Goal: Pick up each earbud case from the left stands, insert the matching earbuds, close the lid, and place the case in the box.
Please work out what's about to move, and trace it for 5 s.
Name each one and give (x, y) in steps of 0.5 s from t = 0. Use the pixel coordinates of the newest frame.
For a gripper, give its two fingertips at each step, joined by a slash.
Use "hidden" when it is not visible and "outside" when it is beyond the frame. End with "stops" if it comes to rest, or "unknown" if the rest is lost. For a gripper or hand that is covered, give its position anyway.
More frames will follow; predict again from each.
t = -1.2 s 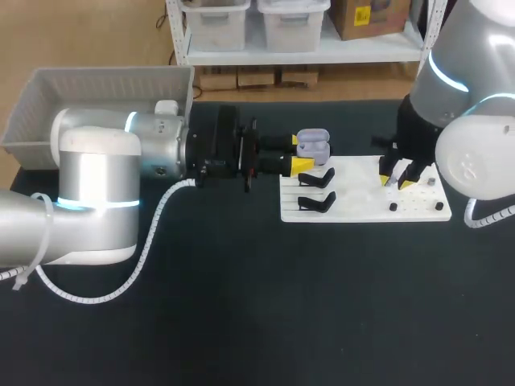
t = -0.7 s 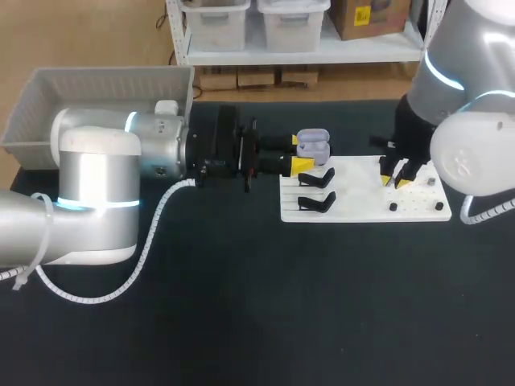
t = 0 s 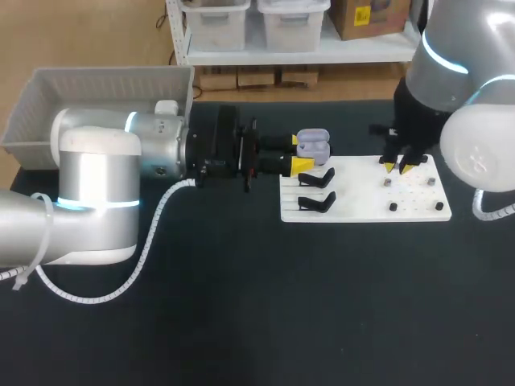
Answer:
robot's right gripper: (392, 171)/(400, 172) (392, 144)/(401, 143) (367, 134)/(375, 131) (331, 135)/(338, 131) (318, 142)/(325, 137) (310, 143)/(318, 138) (309, 145)/(317, 140) (309, 138)/(316, 134) (313, 142)/(322, 138) (311, 144)/(320, 140) (308, 144)/(316, 140)

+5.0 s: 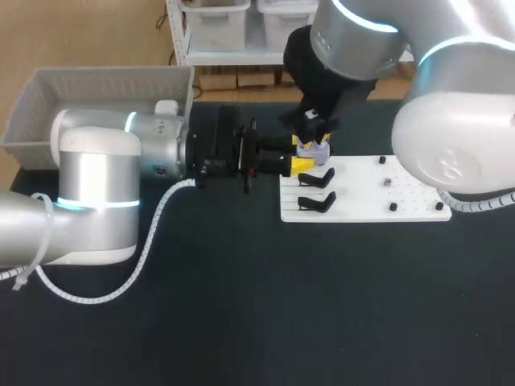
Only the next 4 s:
robot's right gripper: (308, 144)/(316, 140) (307, 145)/(315, 141) (307, 146)/(315, 142) (307, 146)/(315, 143) (306, 148)/(315, 144) (294, 149)/(321, 136) (308, 115)/(361, 108) (316, 119)/(368, 122) (319, 134)/(371, 133)

